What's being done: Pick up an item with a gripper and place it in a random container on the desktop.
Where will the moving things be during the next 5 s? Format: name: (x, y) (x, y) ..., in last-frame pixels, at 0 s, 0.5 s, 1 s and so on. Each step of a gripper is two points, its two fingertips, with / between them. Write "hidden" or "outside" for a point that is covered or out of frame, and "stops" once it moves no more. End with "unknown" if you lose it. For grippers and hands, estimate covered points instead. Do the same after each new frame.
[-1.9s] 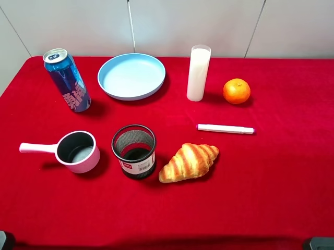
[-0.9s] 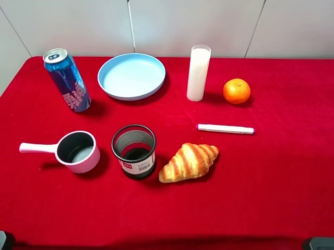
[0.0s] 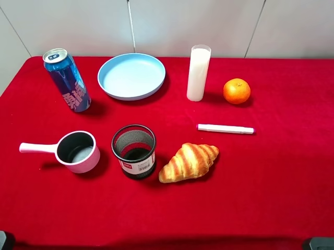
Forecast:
black gripper: outside (328, 22)/(333, 22) (304, 45)/(333, 45) (282, 56)/(315, 56) (260, 67)/(296, 67) (243, 76)/(278, 75) (229, 83)/(262, 81) (224, 90)/(256, 88) (222, 94)/(253, 93) (223, 96)/(249, 94) (226, 93)/(252, 91)

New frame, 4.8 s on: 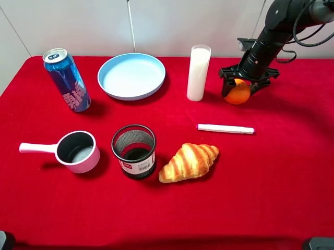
orange: (237, 92) (246, 80) (257, 68) (260, 56) (246, 40) (217, 19) (176, 21) (151, 25) (137, 30) (139, 36) (142, 45)
black gripper: (223, 96)/(249, 94) (232, 85)/(260, 84) (241, 73)/(272, 73) (242, 63)/(276, 61) (226, 49)/(264, 45) (195, 27)/(236, 21) (155, 31)/(195, 21) (132, 35)/(169, 26) (120, 39)/(152, 31) (124, 44)/(152, 36) (128, 53)/(154, 46)

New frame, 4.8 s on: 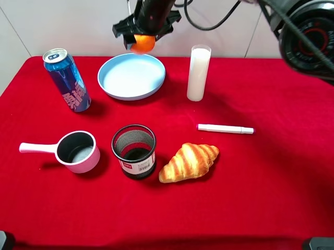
orange: (142, 41) (141, 54) (139, 66) (139, 71) stops
black gripper: (128, 49)/(154, 42) (127, 61)/(153, 54) (127, 73)/(152, 67) (127, 78)/(151, 71) (128, 73)/(155, 66) (130, 69)/(160, 60) (132, 64)/(164, 54) (155, 57)/(192, 43) (180, 49)/(222, 32) (205, 42)/(252, 21) outside

